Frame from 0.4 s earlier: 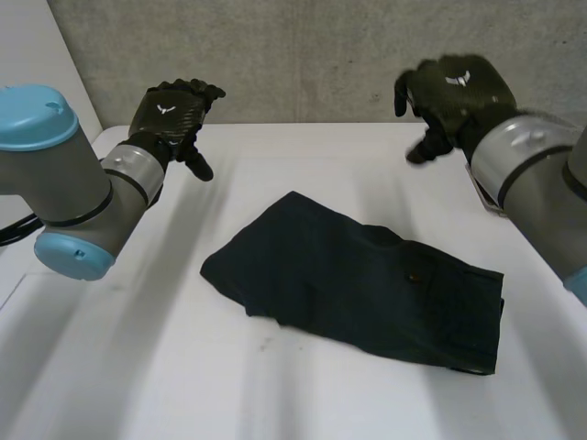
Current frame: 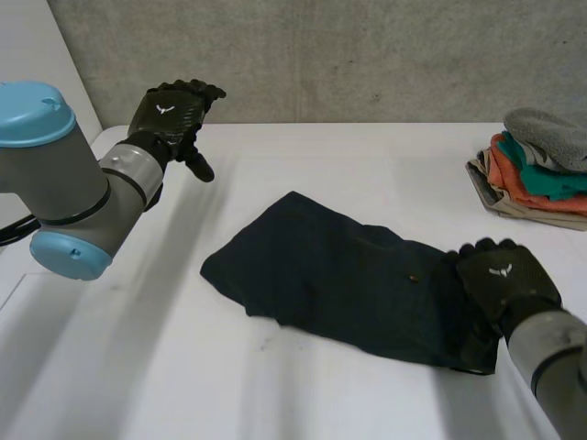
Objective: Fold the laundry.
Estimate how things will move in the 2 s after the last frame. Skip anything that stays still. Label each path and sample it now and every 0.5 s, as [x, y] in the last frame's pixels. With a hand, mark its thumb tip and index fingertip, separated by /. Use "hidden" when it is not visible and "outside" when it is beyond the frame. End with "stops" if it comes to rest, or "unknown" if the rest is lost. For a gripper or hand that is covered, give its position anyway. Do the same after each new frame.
dark green shorts: [354, 282] [368, 273] [351, 282] [341, 288] [341, 288]
left robot hand: [210, 178]/[224, 93] [215, 181]/[230, 96] [195, 170]/[208, 82] [238, 175]/[258, 88] [321, 192]/[352, 109]
right robot hand: [468, 357]/[444, 266] [504, 301]/[496, 262] [373, 266]/[354, 220] [351, 244]/[329, 177] [436, 241]/[420, 150]

